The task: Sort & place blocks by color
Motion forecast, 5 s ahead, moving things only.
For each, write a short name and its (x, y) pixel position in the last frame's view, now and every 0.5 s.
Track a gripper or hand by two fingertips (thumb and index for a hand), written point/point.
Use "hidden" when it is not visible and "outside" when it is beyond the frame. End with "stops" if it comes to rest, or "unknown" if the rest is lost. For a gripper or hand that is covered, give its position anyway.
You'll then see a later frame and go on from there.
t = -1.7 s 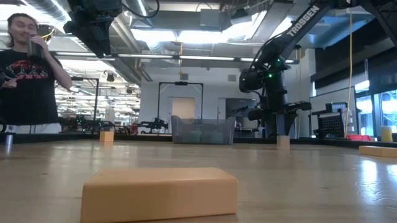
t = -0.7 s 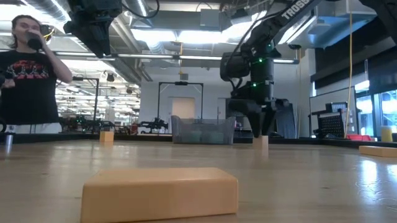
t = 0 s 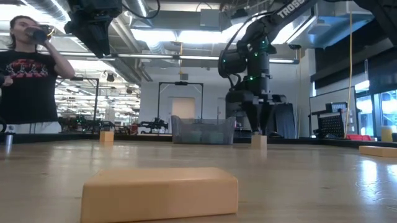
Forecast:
tan wooden block: (259, 142) (259, 142) (259, 142) (257, 142) (244, 133) (213, 108) (175, 74) hidden hidden hidden hidden
hand on the left: (9, 76)/(12, 81) (10, 76)/(13, 81) (12, 76)/(14, 81) (14, 76)/(16, 81) (15, 77)/(16, 81) (15, 77)/(16, 81) (15, 77)/(16, 81) (15, 77)/(16, 82) (15, 78)/(16, 82) (15, 79)/(16, 83) (19, 69)/(22, 73)
hand on the right: (32, 35)/(29, 28) (32, 36)/(30, 28) (32, 36)/(32, 27) (30, 35)/(34, 25) (30, 34)/(35, 24) (30, 33)/(35, 23) (30, 32)/(35, 23) (30, 33)/(35, 24) (31, 34)/(35, 25) (37, 40)/(38, 33) (46, 58)/(44, 58)
robot's left gripper: (103, 57)/(109, 55) (103, 57)/(109, 55) (103, 57)/(108, 55) (102, 58)/(107, 54) (102, 57)/(106, 54) (108, 40)/(114, 31) (120, 35)/(128, 26) (124, 38)/(132, 30) (87, 18)/(91, 5) (75, 1)/outside outside
robot's right gripper: (255, 131)/(263, 130) (254, 132)/(264, 131) (253, 139)/(264, 138) (250, 147)/(257, 146) (245, 145)/(250, 144) (206, 112)/(210, 112) (163, 72)/(165, 71) (153, 61)/(156, 60) (128, 18)/(132, 22) outside outside

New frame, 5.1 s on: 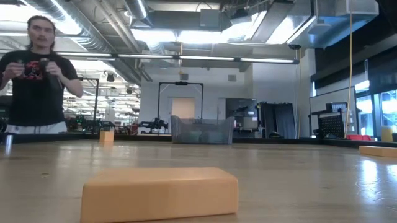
hand on the left: (21, 64)/(24, 68) (42, 71)/(47, 71) (38, 64)/(43, 59) (12, 60)/(14, 54) outside outside outside outside outside outside outside
hand on the right: (48, 64)/(46, 66) (51, 79)/(48, 79) (50, 75)/(47, 76) (36, 66)/(32, 68) (9, 44)/(6, 44) (2, 30)/(0, 27) (2, 19)/(0, 13) (1, 17)/(0, 11) (1, 18)/(0, 12) (1, 17)/(0, 11) (2, 16)/(0, 7)

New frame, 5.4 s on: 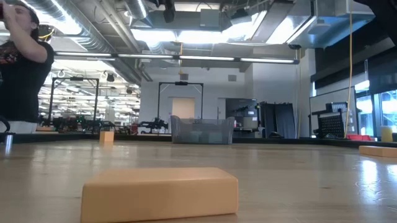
tan wooden block: hidden (93, 8) (44, 8) hidden hidden hidden hidden hidden hidden hidden hidden
hand on the left: outside outside outside outside outside (27, 67)/(32, 75) (48, 68)/(53, 72) (66, 69)/(73, 70) (72, 72)/(79, 71) (71, 72)/(79, 72) (69, 72)/(76, 73)
hand on the right: (3, 15)/(1, 2) (4, 17)/(3, 2) (8, 20)/(9, 9) (23, 29)/(26, 23) (73, 49)/(83, 46) (118, 64)/(134, 62) (110, 69)/(123, 65) (89, 77)/(92, 76) (82, 80)/(79, 82) (79, 79)/(76, 81) (75, 79)/(71, 82)
robot's left gripper: outside (111, 7)/(105, 8) (50, 14)/(38, 2) outside outside outside outside outside outside (64, 42)/(73, 35) (88, 59)/(99, 57)
robot's right gripper: outside outside (153, 13)/(157, 22) (173, 8)/(170, 22) (173, 8)/(170, 22) (173, 8)/(170, 22) (173, 8)/(170, 22) (181, 16)/(180, 31) (197, 38)/(198, 49) (201, 47)/(203, 57) (202, 50)/(204, 60)

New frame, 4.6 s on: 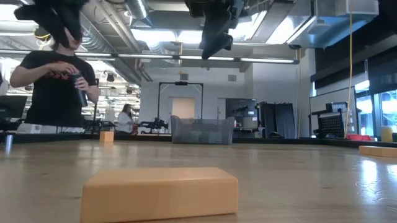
hand on the left: (71, 72)/(79, 72) (68, 72)/(75, 73) (65, 71)/(72, 72) (62, 70)/(69, 72) (61, 69)/(68, 70) (59, 68)/(62, 73) (64, 60)/(68, 60) (57, 67)/(63, 68) (43, 68)/(49, 66) (33, 72)/(38, 74) (24, 92)/(24, 97)
hand on the right: (79, 79)/(75, 81) (74, 79)/(70, 82) (72, 79)/(68, 82) (70, 78)/(65, 81) (71, 77)/(67, 80) (71, 77)/(67, 80) (69, 76)/(65, 79) (63, 75)/(59, 78) (52, 76)/(48, 79) (60, 74)/(56, 76) (89, 66)/(87, 61)
robot's left gripper: (70, 47)/(80, 42) (94, 62)/(104, 60) (100, 88)/(109, 87) (101, 111)/(108, 112) (102, 120)/(110, 121) (104, 129)/(111, 130) (101, 131)/(107, 134) (100, 132)/(105, 135) (103, 132)/(109, 135) (104, 132)/(109, 135) (111, 131)/(115, 133)
robot's right gripper: (202, 48)/(204, 58) (201, 50)/(204, 60) (199, 50)/(205, 60) (196, 49)/(203, 60) (192, 49)/(198, 59) (192, 50)/(198, 59) (192, 50)/(198, 59) (192, 50)/(198, 60) (193, 53)/(199, 62) stops

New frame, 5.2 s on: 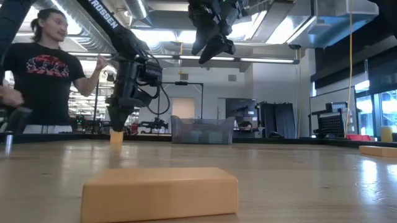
orange block: (117, 137) (117, 137) (117, 137) (112, 137) (102, 138) (98, 138) (98, 138) (98, 138) (95, 137) (87, 136) (92, 137)
hand on the right: (101, 63)/(99, 55) (84, 49)/(78, 45) (60, 45)/(53, 43) (40, 37)/(32, 36) (26, 39)/(17, 38) (25, 43)/(17, 43) (27, 47)/(19, 48) outside outside (138, 64)/(146, 61) outside
robot's left gripper: (117, 129)/(120, 131) (122, 129)/(125, 131) (121, 128)/(126, 131) (120, 133)/(124, 135) (116, 133)/(121, 135) (106, 128)/(111, 131) (101, 127)/(102, 129) (102, 129)/(102, 133) (93, 132)/(94, 136) (88, 135)/(89, 139) (94, 135)/(93, 139)

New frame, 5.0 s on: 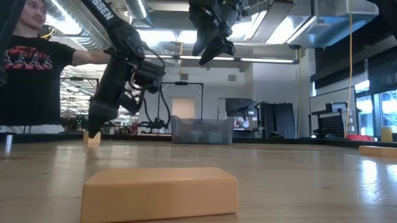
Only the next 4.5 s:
orange block: (92, 137) (107, 138) stops
translucent grey bin: (203, 130) (214, 131) stops
hand on the right: outside outside (64, 108)/(61, 116) (57, 91)/(50, 96) (52, 58)/(45, 63) (44, 90)/(37, 103) (32, 81)/(22, 91) (26, 73)/(14, 78) (27, 67)/(13, 71) (28, 63)/(16, 69)
robot's left gripper: (94, 135)/(93, 139) (111, 129)/(111, 133) (114, 117)/(114, 120) (110, 125)/(110, 126) (115, 127)/(116, 129) (111, 131)/(112, 132) (112, 133)/(113, 135) (115, 139)/(116, 141) (114, 143)/(115, 146) (112, 144)/(113, 146)

